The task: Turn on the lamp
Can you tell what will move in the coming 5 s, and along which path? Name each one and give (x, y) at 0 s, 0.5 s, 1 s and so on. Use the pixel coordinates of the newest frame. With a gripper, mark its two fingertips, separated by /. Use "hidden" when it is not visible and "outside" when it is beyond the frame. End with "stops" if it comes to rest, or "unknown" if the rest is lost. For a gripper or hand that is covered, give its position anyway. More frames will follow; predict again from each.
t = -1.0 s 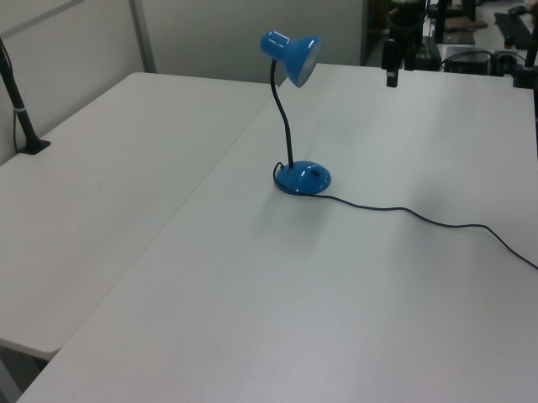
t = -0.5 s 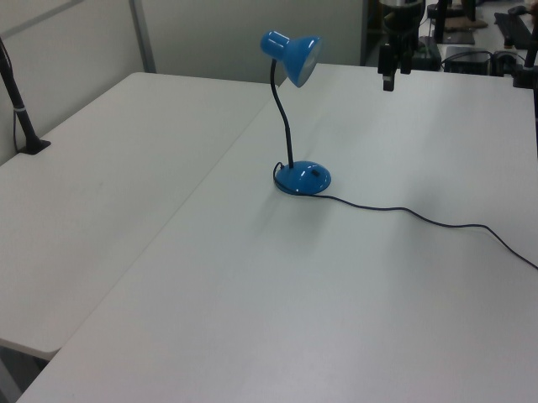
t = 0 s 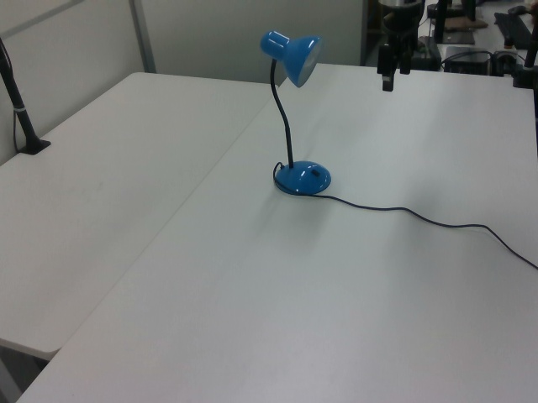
black robot gripper: (388, 90)/(404, 73) (373, 102)/(388, 87) (342, 133)/(346, 125) (323, 159)/(325, 156) (313, 166)/(315, 165) (308, 171)/(310, 170) (306, 172)/(309, 170) (304, 167)/(307, 165) (310, 164)/(312, 162) (313, 173)/(315, 171) (309, 173)/(311, 171)

